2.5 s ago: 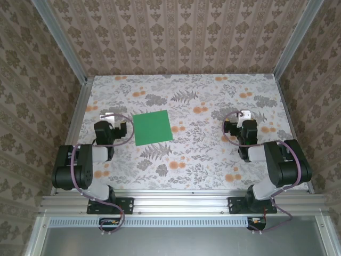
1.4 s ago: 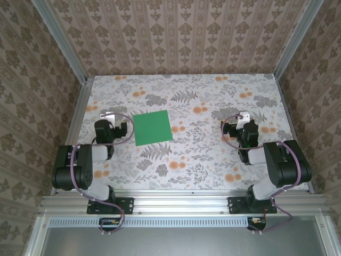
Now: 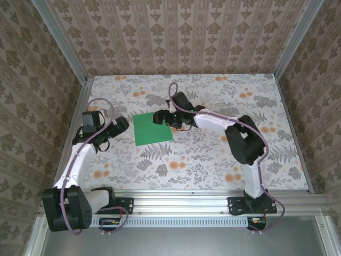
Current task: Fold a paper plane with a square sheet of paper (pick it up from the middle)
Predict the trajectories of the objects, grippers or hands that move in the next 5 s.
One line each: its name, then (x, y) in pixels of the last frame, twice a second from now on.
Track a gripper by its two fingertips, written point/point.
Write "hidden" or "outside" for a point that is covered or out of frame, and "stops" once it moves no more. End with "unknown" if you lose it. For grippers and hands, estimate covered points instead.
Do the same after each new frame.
green square paper sheet: (152, 127) (152, 127) (162, 134) (192, 140) stops
robot's left gripper: (110, 132)/(125, 123) (111, 135)/(126, 127) (116, 138)/(132, 130) (134, 144)/(151, 140) (135, 141)/(152, 137) (147, 141)/(164, 140) (148, 139)/(166, 138) (144, 134)/(162, 132) (146, 136)/(162, 133) stops
robot's right gripper: (154, 121)/(166, 124) (138, 123)/(151, 126) (149, 131)/(162, 132) (176, 140)/(191, 138) (188, 142)/(204, 140) (196, 153)/(211, 151) (193, 148)/(211, 146) (187, 140)/(205, 138) (187, 142)/(205, 140) (185, 141)/(203, 139) (185, 142)/(202, 140)

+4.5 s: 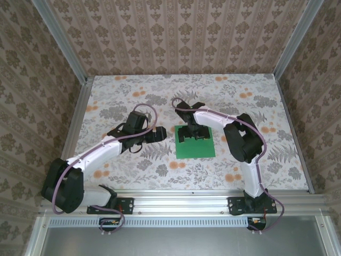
green square paper sheet: (194, 141) (194, 141) (194, 141) (195, 141) (196, 142) (197, 142) (195, 139) (186, 136) (185, 138) (189, 142) (190, 142)
robot's left gripper: (147, 136)/(163, 134) (147, 137)/(164, 134) (148, 137)/(164, 135) (148, 138)/(165, 136) (148, 138)/(165, 135) (147, 137)/(163, 135) (145, 138)/(162, 137) (146, 137)/(163, 136) (150, 138)/(166, 136) (157, 135)/(174, 134) (157, 135)/(173, 133)
robot's right gripper: (185, 141)/(203, 139) (185, 142)/(202, 140) (185, 142)/(202, 141) (186, 142)/(202, 141) (189, 142)/(201, 141) (192, 143)/(201, 142) (192, 140)/(200, 139) (180, 128)/(187, 130) (186, 139)/(194, 143) (192, 142)/(202, 145) (194, 142)/(204, 145)

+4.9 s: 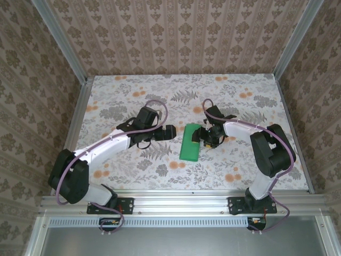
robot's left gripper: (157, 135)/(173, 133) (157, 135)/(174, 133) (158, 136)/(174, 135) (160, 137)/(175, 135) (161, 138)/(176, 137) (161, 138)/(177, 137) (164, 138)/(174, 137) (175, 135)/(175, 135) (180, 136)/(180, 136) (178, 134)/(178, 134) (177, 135)/(177, 135)

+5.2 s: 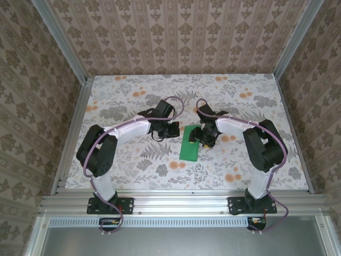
robot's left gripper: (177, 135)/(178, 135) (182, 136)/(182, 136) (185, 139)/(185, 139) (185, 141)/(185, 141) stops
robot's right gripper: (192, 142)/(203, 146) (192, 142)/(203, 146) (192, 142)/(203, 146) (192, 142)/(203, 146) (193, 137)/(205, 141) (192, 139)/(194, 140) (194, 143)/(196, 144) (194, 143)/(197, 145) (193, 148)/(195, 150) (192, 147)/(195, 149) (191, 153)/(194, 155)

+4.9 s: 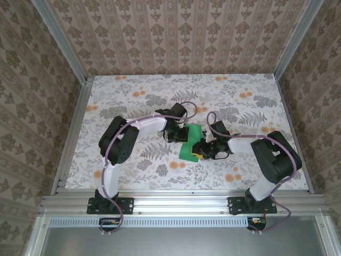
robot's right gripper: (191, 153)/(194, 155) (191, 154)/(194, 156) (192, 158)/(195, 160) (194, 155)/(197, 157) (195, 137)/(197, 139) (195, 139)/(198, 141) (196, 134)/(198, 136) (197, 130)/(199, 132) (198, 131)/(201, 133) (199, 127)/(202, 129) (199, 127)/(202, 129)

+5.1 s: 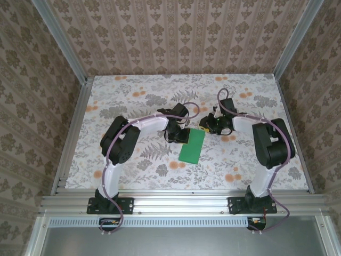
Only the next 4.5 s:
robot's left gripper: (185, 143)/(185, 143) (185, 143)/(185, 143) (185, 143)/(185, 143) (185, 143)/(185, 143) (185, 143)/(185, 143) (183, 144)/(183, 144) (172, 135)/(179, 134) (172, 142)/(180, 140) stops
robot's right gripper: (199, 126)/(202, 128) (196, 140)/(199, 142) (197, 144)/(200, 146) (193, 154)/(196, 156) (192, 158)/(195, 160) (195, 153)/(199, 155) (197, 145)/(204, 147) (194, 146)/(201, 148) stops

